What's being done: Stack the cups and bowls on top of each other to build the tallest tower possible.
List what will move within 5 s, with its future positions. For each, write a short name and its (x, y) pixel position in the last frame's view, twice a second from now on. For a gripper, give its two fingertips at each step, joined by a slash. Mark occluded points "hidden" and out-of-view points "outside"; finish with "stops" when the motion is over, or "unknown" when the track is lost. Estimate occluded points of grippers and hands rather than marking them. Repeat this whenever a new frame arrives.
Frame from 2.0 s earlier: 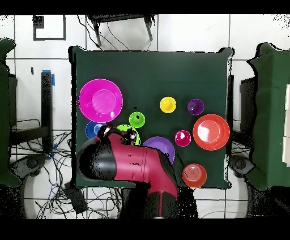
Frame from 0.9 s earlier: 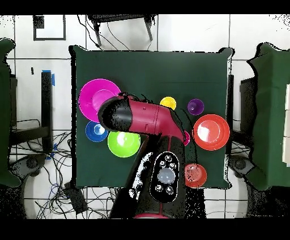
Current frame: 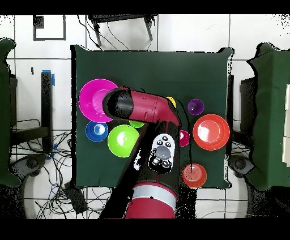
robot gripper: (123, 102)/(135, 105) (120, 97)/(131, 101) (116, 94)/(128, 97) (111, 96)/(122, 99) (111, 98)/(121, 101) (111, 99)/(121, 102) (111, 99)/(121, 102) (112, 100)/(122, 102) (114, 103)/(124, 105) (116, 106)/(126, 106) (114, 107)/(124, 107)

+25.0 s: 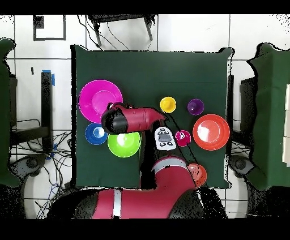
large magenta bowl: (101, 101) (101, 101) (101, 101) (101, 101) (101, 101) (101, 101) (103, 100) (109, 99) (121, 97) (136, 91) (147, 80)
robot gripper: (116, 113)/(126, 113) (116, 113)/(126, 113) (115, 112)/(125, 112) (117, 112)/(123, 112) (118, 112)/(121, 112) (118, 112)/(121, 112) (117, 112)/(119, 112) (117, 113)/(120, 113) (122, 112)/(124, 112) (131, 105)/(134, 106) (140, 96)/(143, 97)

